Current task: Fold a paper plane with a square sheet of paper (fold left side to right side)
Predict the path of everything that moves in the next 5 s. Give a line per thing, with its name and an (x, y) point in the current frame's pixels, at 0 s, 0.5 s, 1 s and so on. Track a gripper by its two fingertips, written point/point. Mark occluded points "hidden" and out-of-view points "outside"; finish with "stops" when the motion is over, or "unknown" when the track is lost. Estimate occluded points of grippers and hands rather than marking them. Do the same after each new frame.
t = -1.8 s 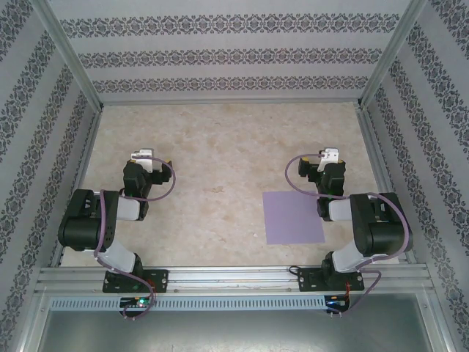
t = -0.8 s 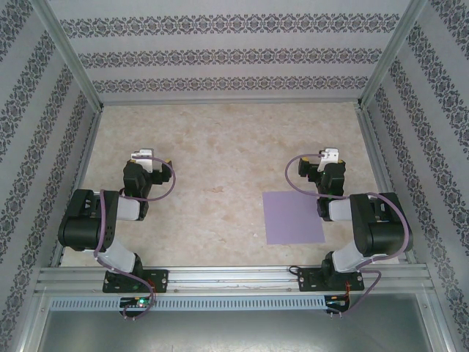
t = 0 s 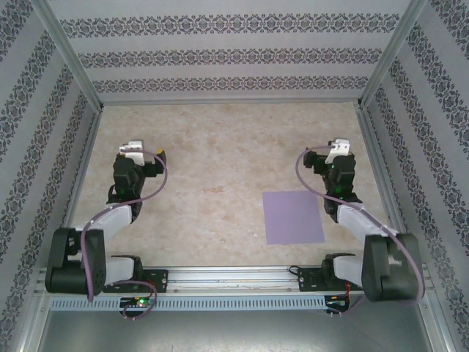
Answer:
purple square paper sheet: (293, 217) (288, 215) (284, 214) (279, 212) (252, 202) (247, 200) (247, 200) (247, 200) (247, 199) (246, 197) (245, 195)
robot's left gripper: (132, 151)/(158, 151) (158, 170)/(179, 162) (184, 189)/(204, 182) (178, 188)/(200, 182) (176, 191)/(198, 184) (185, 194)/(201, 188) (221, 205)/(227, 204) (227, 211)/(231, 210) (229, 212)/(232, 211) (230, 211)/(233, 210) (227, 207)/(234, 205)
robot's right gripper: (312, 148)/(339, 151) (296, 168)/(314, 173) (268, 207)/(282, 211) (252, 205)/(265, 209) (223, 193)/(235, 197) (232, 182)/(248, 185) (250, 182)/(273, 180) (248, 187)/(271, 184) (245, 189)/(268, 186) (244, 197)/(260, 193) (244, 198)/(252, 197)

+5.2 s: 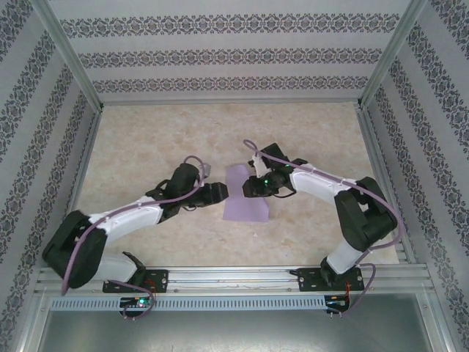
purple square paper sheet: (245, 194) (253, 177) (244, 180) (239, 181) (236, 192) (233, 207) (234, 206) (235, 206) (238, 206) stops
robot's left gripper: (218, 196)/(228, 193) (203, 179)/(212, 178) (215, 168)/(219, 173) (221, 173)/(221, 173) (218, 193)/(218, 193) (216, 201)/(216, 201) (215, 202)/(217, 201) (224, 198)/(232, 194) (235, 198)/(241, 196) (237, 199)/(238, 199) (237, 198)/(237, 198)
robot's right gripper: (245, 193)/(251, 193) (251, 172)/(253, 172) (243, 182)/(243, 180) (241, 177)/(244, 175) (262, 176)/(272, 177) (261, 195)/(261, 195) (257, 202)/(257, 202) (256, 201)/(256, 201) (255, 201)/(255, 201) (255, 201)/(255, 201) (255, 195)/(260, 197)

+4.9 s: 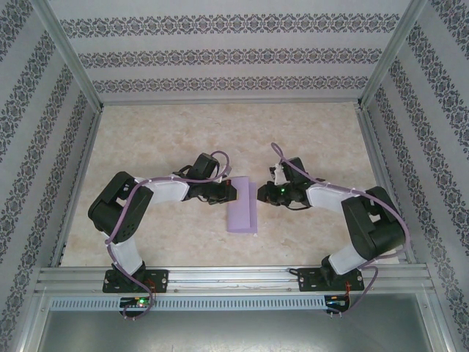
robot's left gripper: (237, 198)/(237, 198) (238, 199)/(238, 199) (237, 199)/(239, 199) (226, 193)/(235, 192) (227, 205)/(238, 204) stops
robot's right gripper: (257, 197)/(260, 198) (245, 199)/(252, 202) (246, 202)/(246, 202) (249, 202)/(249, 202) (251, 203)/(251, 203) (251, 203)/(253, 203) (266, 193)/(272, 195) (271, 197)/(278, 198) stops

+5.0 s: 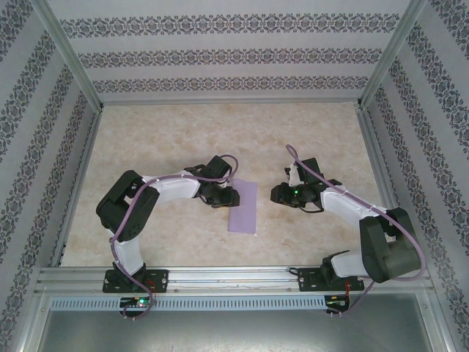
robot's right gripper: (272, 198)/(278, 199) (272, 198)/(278, 199) (271, 198)/(278, 200) (267, 199)/(272, 201) (254, 203)/(255, 204) (250, 208)/(250, 208) stops

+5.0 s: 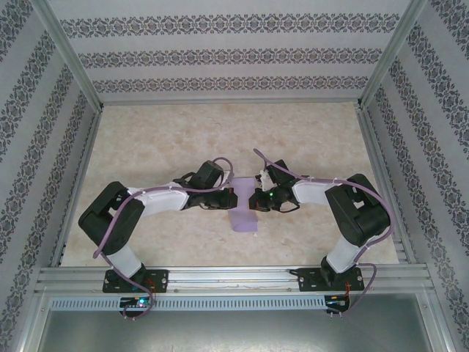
robot's left gripper: (236, 204)/(237, 204) (237, 209)/(237, 209) (237, 210)/(237, 210) (237, 210)/(237, 210) (236, 212)/(236, 212) (231, 223)/(231, 223) (240, 213)/(240, 213) (237, 222)/(237, 222) (232, 233)/(232, 233) (232, 212)/(232, 212) (237, 211)/(237, 211)
robot's right gripper: (250, 208)/(250, 208) (250, 208)/(250, 208) (247, 204)/(247, 204) (238, 198)/(238, 198) stops

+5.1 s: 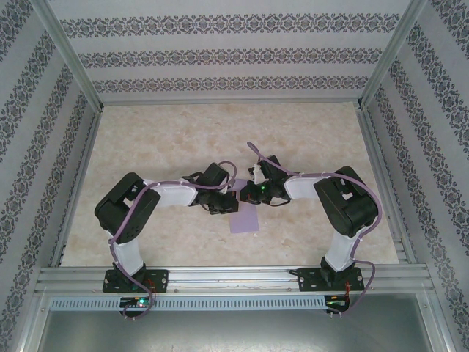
robot's left gripper: (237, 211)/(237, 211) (237, 211)/(237, 211) (237, 211)/(237, 211) (239, 205)/(239, 205) (236, 203)/(236, 203) (232, 197)/(232, 197) (229, 185)/(229, 185) (227, 177)/(227, 177) (218, 167)/(218, 167) (232, 194)/(232, 194) (232, 198)/(232, 198)
robot's right gripper: (241, 199)/(241, 199) (242, 190)/(242, 190) (241, 217)/(241, 217) (242, 219)/(242, 219) (242, 219)/(242, 219) (241, 218)/(241, 218) stops

